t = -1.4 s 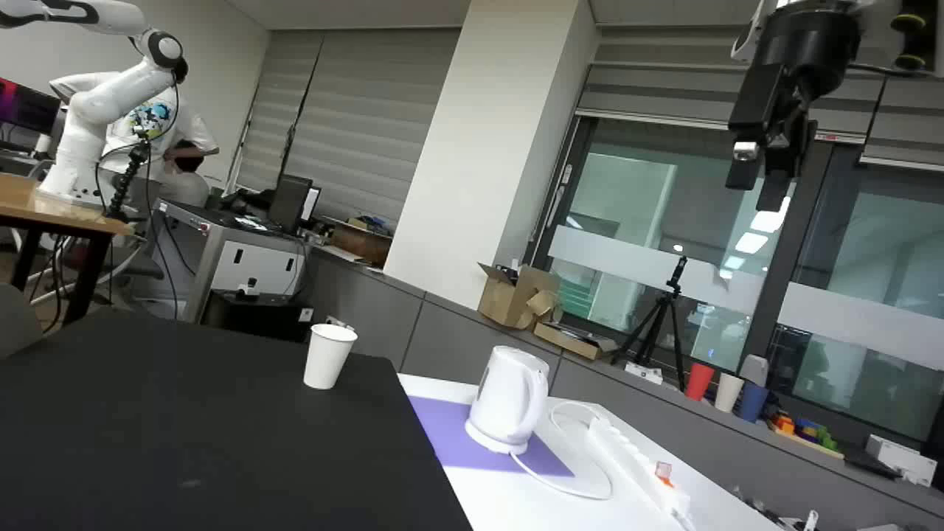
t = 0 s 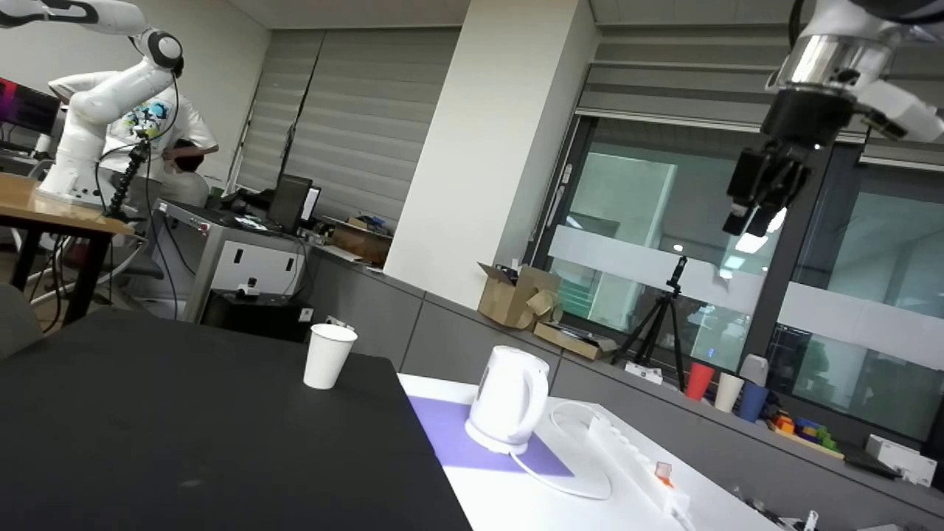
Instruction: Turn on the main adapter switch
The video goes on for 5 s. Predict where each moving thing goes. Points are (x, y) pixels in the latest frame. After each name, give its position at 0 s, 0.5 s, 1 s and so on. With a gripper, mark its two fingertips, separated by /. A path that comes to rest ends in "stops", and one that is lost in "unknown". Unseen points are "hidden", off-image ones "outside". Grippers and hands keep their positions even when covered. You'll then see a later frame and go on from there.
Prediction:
gripper: (752, 232)/(731, 230) (749, 298)/(744, 298) (742, 335)/(742, 335) (743, 333)/(743, 333) (732, 348)/(732, 348) (702, 416)/(701, 416) (715, 457)/(715, 457) (701, 481)/(701, 481) (682, 482)/(681, 482) (673, 483)/(673, 483) (674, 484)/(674, 484)

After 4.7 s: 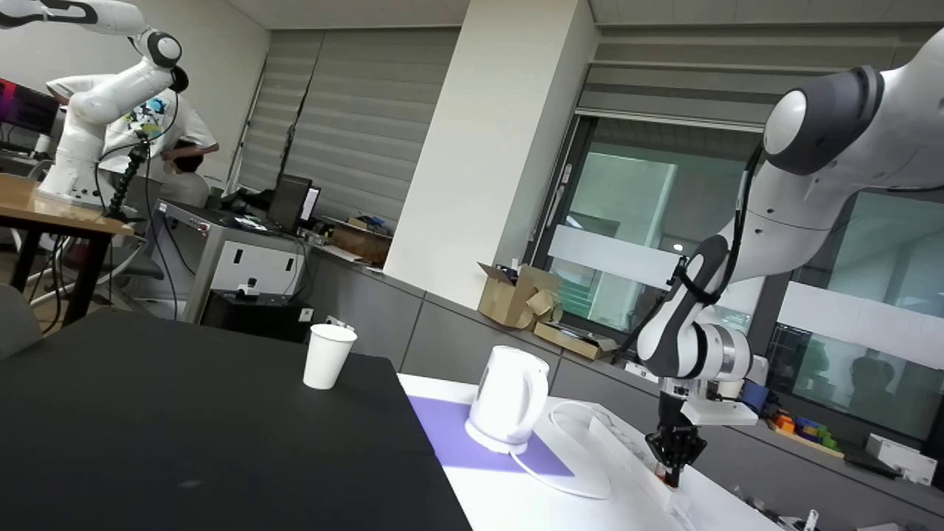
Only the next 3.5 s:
white power strip: (637, 466) (648, 469) (656, 471) stops
gripper: (672, 483)/(672, 483) (682, 487)/(682, 487) (713, 501)/(712, 501) (734, 514)/(734, 514) (723, 506)/(722, 505) (686, 436)/(686, 436) (674, 376)/(666, 376) (677, 360)/(655, 361)

